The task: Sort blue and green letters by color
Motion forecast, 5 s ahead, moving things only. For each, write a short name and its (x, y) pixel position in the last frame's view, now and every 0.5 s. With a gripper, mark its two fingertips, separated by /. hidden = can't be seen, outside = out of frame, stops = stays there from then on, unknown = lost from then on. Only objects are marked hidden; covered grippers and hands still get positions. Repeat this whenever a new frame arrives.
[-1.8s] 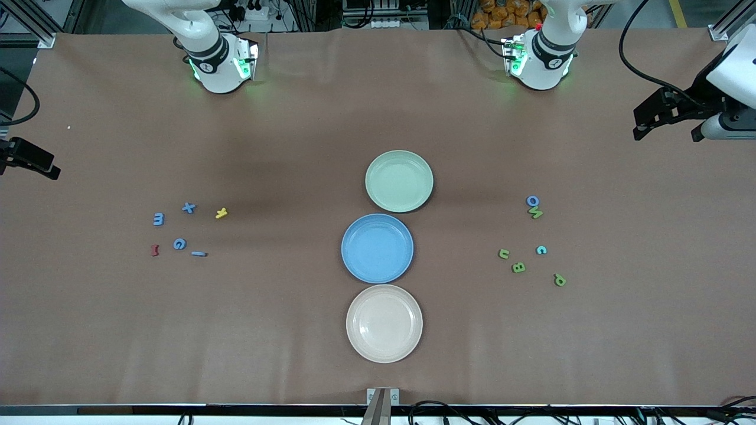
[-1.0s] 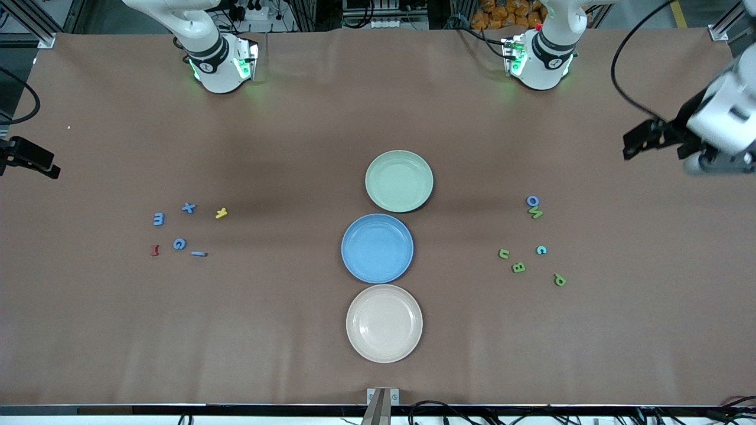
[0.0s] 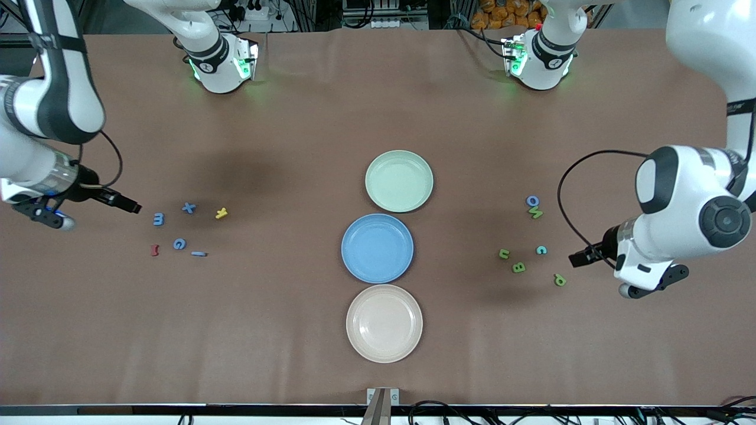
blue letter X: (189, 208) (189, 208) (189, 208) (189, 208) (189, 208) (189, 208) (189, 208) (186, 210) (179, 220) (205, 233) (265, 240)
robot's left gripper: (574, 259)/(607, 245) (567, 281)/(588, 256) (570, 295)/(580, 265) (567, 304)/(573, 274) (562, 301)/(570, 272) (558, 298)/(568, 270) (556, 298)/(566, 270) (560, 292)/(563, 283) (560, 292)/(563, 284) (531, 291)/(535, 283) (485, 250)/(490, 243)
robot's right gripper: (109, 197)/(138, 209) (138, 194)/(158, 213) (156, 202)/(175, 221) (171, 200)/(191, 218) (179, 194)/(198, 212) (181, 199)/(194, 208) (182, 203)/(190, 209) (181, 205)/(189, 210) (172, 216)/(181, 221) (195, 232)/(206, 236) (263, 237)/(275, 237)

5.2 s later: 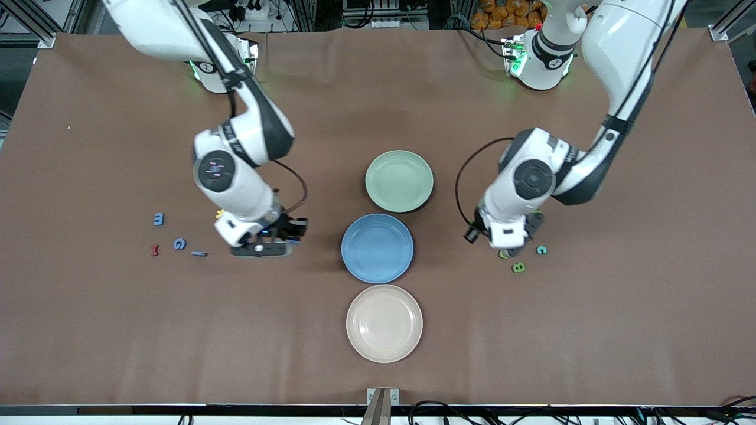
blue letter X: (292, 241) hidden hidden (364, 236) stops
robot's left gripper: (470, 232)/(475, 225) (423, 194)/(429, 187) (400, 177)/(410, 167) (407, 195)/(426, 172) (449, 231)/(466, 206) (482, 258)/(493, 230) (495, 267)/(502, 239) (499, 270)/(506, 242) (501, 274)/(507, 246) (500, 271)/(505, 249) (502, 268)/(503, 260)
robot's right gripper: (288, 238)/(300, 237) (341, 236)/(353, 233) (359, 229)/(376, 226) (331, 235)/(363, 231) (243, 255)/(277, 251) (157, 253)/(192, 251) (118, 225)/(152, 219) (133, 218)/(165, 212) (144, 220)/(173, 215) (150, 222)/(161, 220) (144, 223)/(154, 221)

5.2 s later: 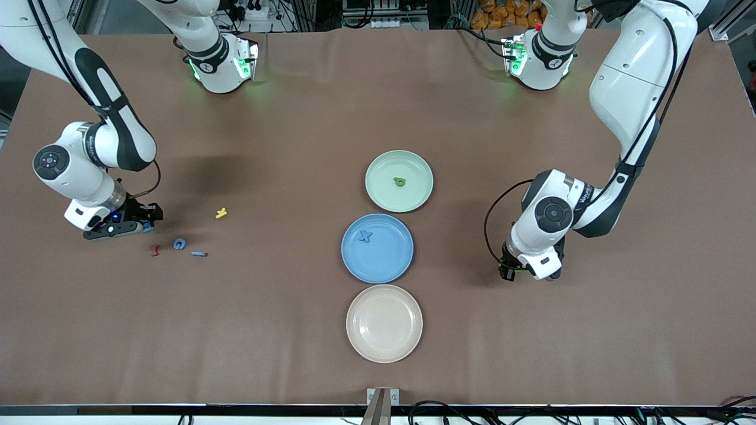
blue letter E: (148, 226) (174, 241) (236, 248) (296, 252) (343, 247) (372, 237) stops
robot's left gripper: (503, 270)/(504, 261) (477, 259)/(479, 251) (429, 212)/(431, 204) (393, 185)/(396, 176) (387, 178)/(390, 169) (388, 188)/(398, 162) (441, 240)/(444, 209) (486, 272)/(482, 240) (518, 292)/(512, 260) (517, 291)/(513, 259) (532, 293)/(527, 261)
robot's right gripper: (144, 226)/(154, 224) (171, 239)/(181, 238) (231, 245)/(241, 246) (299, 250)/(309, 252) (336, 249)/(346, 251) (369, 234)/(379, 237) (358, 236)/(387, 244) (293, 256)/(323, 262) (217, 260)/(249, 261) (166, 249)/(199, 247) (163, 242)/(194, 240)

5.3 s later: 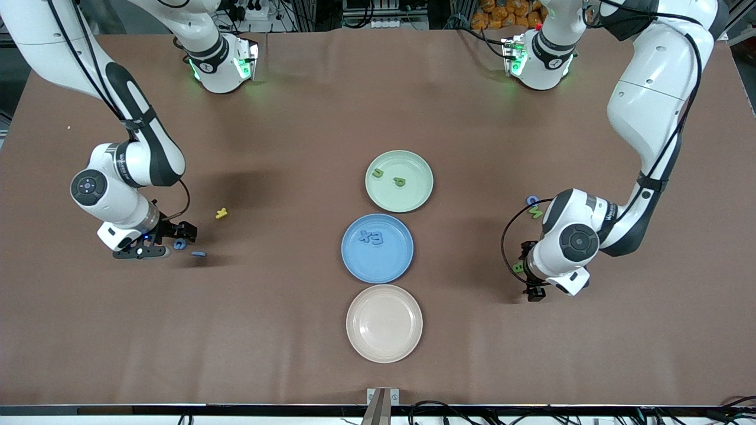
blue letter G: (180, 244) (179, 244) (178, 244) (176, 244) hidden hidden hidden hidden (363, 249) stops
green letter B: (519, 268) (518, 270) (517, 276) (512, 279) hidden hidden hidden hidden (416, 194) stops
robot's left gripper: (527, 291)/(522, 260) (521, 288)/(516, 259) (521, 282)/(519, 273) (513, 285)/(511, 275) (448, 252)/(448, 242) (411, 199)/(412, 191) (412, 187)/(414, 172) (435, 209)/(437, 179) (448, 213)/(454, 183) (469, 204)/(482, 176) (521, 221)/(541, 198)
robot's right gripper: (161, 242)/(192, 239) (166, 244)/(196, 241) (171, 245)/(189, 243) (172, 245)/(183, 243) (187, 247)/(199, 248) (242, 251)/(253, 253) (312, 247)/(323, 250) (343, 244)/(354, 247) (357, 233)/(375, 240) (331, 240)/(360, 250) (260, 270)/(288, 283)

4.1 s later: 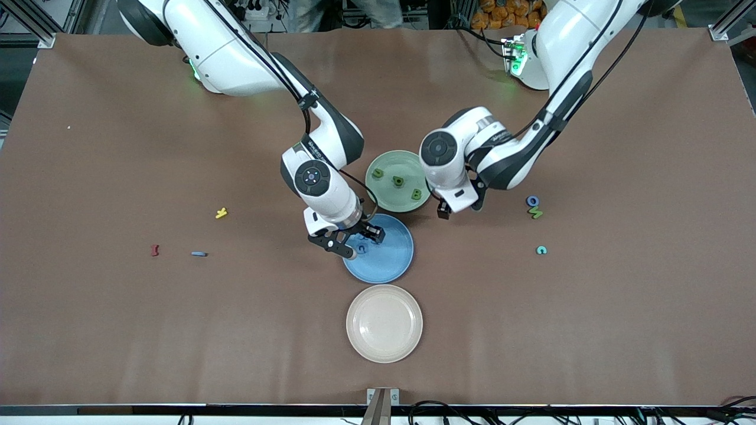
small light blue letter: (198, 254) (198, 254) (198, 254) (198, 254) (198, 254) (198, 254) (198, 254) (199, 254) (206, 258) (229, 264) (252, 270)
green letter N: (535, 212) hidden hidden hidden hidden hidden (534, 212) (532, 213) (525, 216) (502, 214) (478, 212)
robot's left gripper: (448, 211)/(455, 181) (474, 205)/(488, 178) (524, 223)/(545, 200) (524, 224)/(546, 207) (522, 223)/(544, 206) (527, 223)/(548, 206) (529, 223)/(546, 209) (533, 222)/(540, 215) (529, 230)/(536, 223) (515, 233)/(521, 226) (474, 221)/(480, 213)
robot's right gripper: (357, 232)/(377, 240) (325, 243)/(354, 253) (252, 273)/(279, 287) (183, 273)/(204, 297) (175, 255)/(184, 286) (182, 250)/(187, 279) (187, 247)/(191, 275) (196, 254)/(198, 266) (196, 259)/(196, 262) (198, 268)/(200, 271) (250, 273)/(252, 276)

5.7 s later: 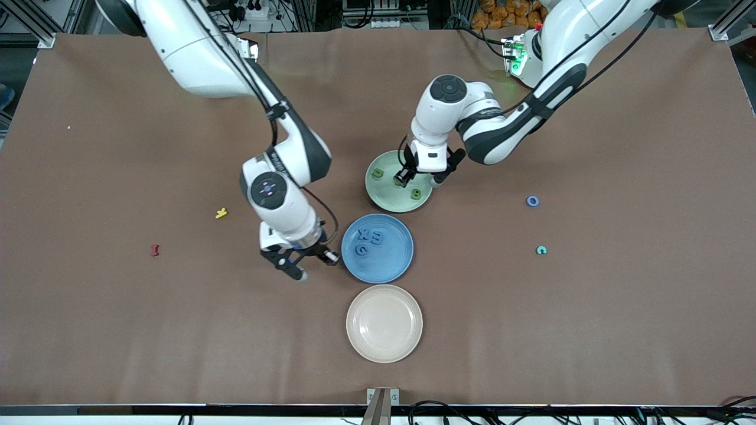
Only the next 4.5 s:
small light blue letter: (334, 256) (370, 250) (392, 252) (396, 257) stops
robot's left gripper: (403, 186)/(410, 179) (409, 205)/(424, 183) (483, 259)/(489, 232) (499, 266)/(508, 239) (527, 270)/(546, 248) (548, 257)/(577, 244) (609, 212)/(647, 200) (625, 180)/(671, 175) (630, 160)/(679, 160) (630, 160)/(679, 160)
robot's right gripper: (326, 260)/(328, 262) (375, 244)/(379, 246) (349, 245)/(372, 256) (281, 265)/(310, 277) (190, 282)/(221, 293) (111, 273)/(148, 280) (42, 240)/(86, 246) outside/(48, 181) outside/(43, 170) (8, 169)/(55, 176)

